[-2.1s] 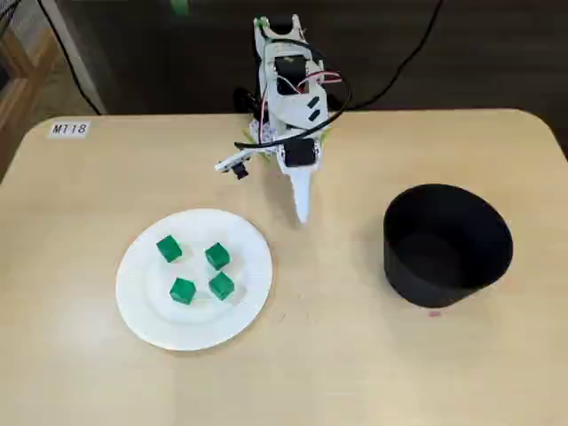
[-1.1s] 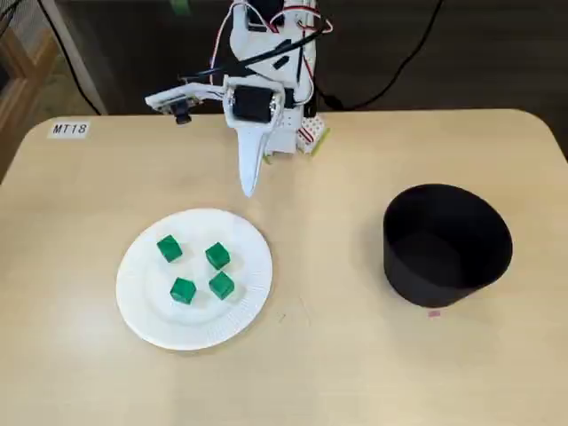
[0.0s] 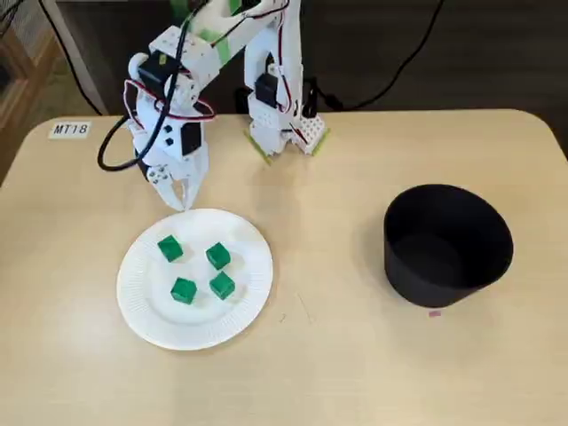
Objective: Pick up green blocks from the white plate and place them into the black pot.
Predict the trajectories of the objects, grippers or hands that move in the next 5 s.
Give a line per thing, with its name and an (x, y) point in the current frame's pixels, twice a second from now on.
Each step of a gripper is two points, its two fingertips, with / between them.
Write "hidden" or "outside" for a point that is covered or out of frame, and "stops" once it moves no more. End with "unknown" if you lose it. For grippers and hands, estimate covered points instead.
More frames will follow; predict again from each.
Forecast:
green block: (169, 248) (169, 248) (169, 248) (169, 251) (179, 250) (285, 241) (446, 218) (459, 230) (405, 246) stops
gripper: (182, 209)/(182, 209) (181, 224)/(141, 244) (180, 247)/(149, 265) (174, 258)/(162, 264) (175, 259)/(164, 266) (290, 251)/(284, 258) (490, 203)/(500, 207) (470, 230)/(497, 246) (360, 226)/(360, 226) (198, 249)/(198, 249) (184, 258)/(162, 285)

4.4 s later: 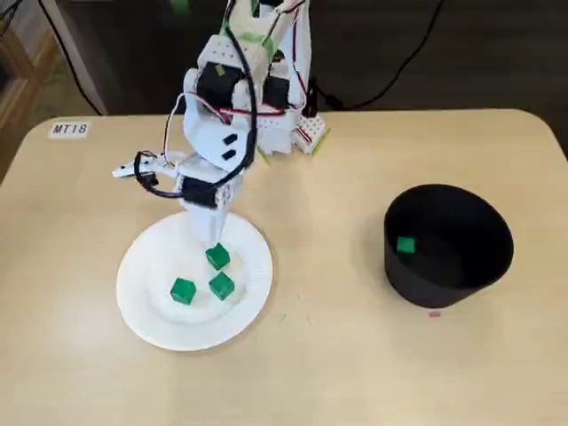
green block: (183, 291) (183, 291) (183, 291) (184, 294) (176, 286) (387, 223) (441, 220) (436, 235) (434, 241) stops
gripper: (208, 247)/(208, 247) (184, 255)/(165, 278) (185, 276)/(163, 308) (189, 291)/(171, 322) (187, 288)/(180, 299) (380, 230)/(384, 231) (453, 226)/(464, 227) (447, 229)/(478, 231) (298, 233)/(298, 233) (228, 199)/(228, 200) (230, 217)/(193, 254)

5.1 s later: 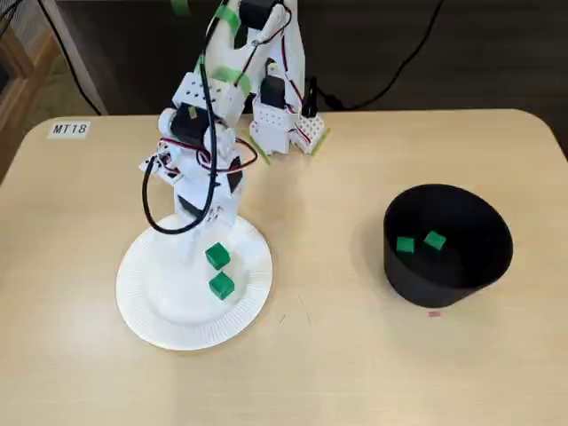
green block: (217, 256) (218, 256) (236, 255) (322, 254) (407, 253) (439, 252) (438, 267) (438, 280) stops
gripper: (229, 222)/(193, 258) (229, 242)/(201, 270) (219, 261)/(209, 269) (312, 274)/(305, 280) (457, 259)/(470, 265) (440, 220)/(453, 227) (443, 212)/(482, 229) (396, 238)/(398, 239) (226, 273)/(226, 273) (208, 291)/(206, 292) (229, 260)/(201, 279)

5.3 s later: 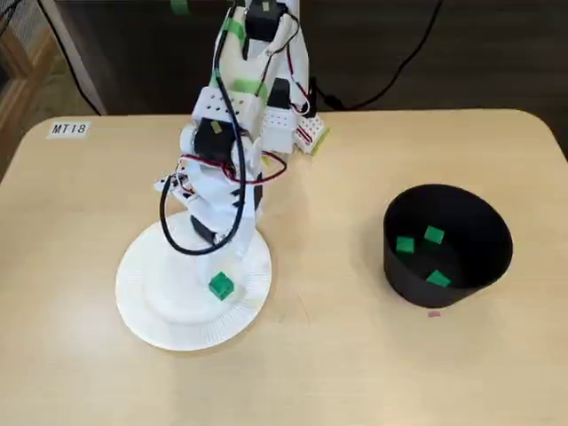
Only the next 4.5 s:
green block: (438, 280) (438, 280) (438, 280) (438, 280) (438, 280) (436, 280) (426, 281) stops
green block: (221, 286) (221, 286) (217, 296) (231, 267) (438, 222) (456, 215) (449, 245) (448, 251) stops
gripper: (236, 257)/(206, 281) (231, 272)/(204, 292) (217, 294)/(205, 301) (232, 277)/(219, 277) (429, 240)/(435, 237) (459, 217)/(468, 214) (449, 220)/(465, 212) (293, 169)/(293, 169) (295, 222)/(295, 222) (293, 224)/(293, 224)

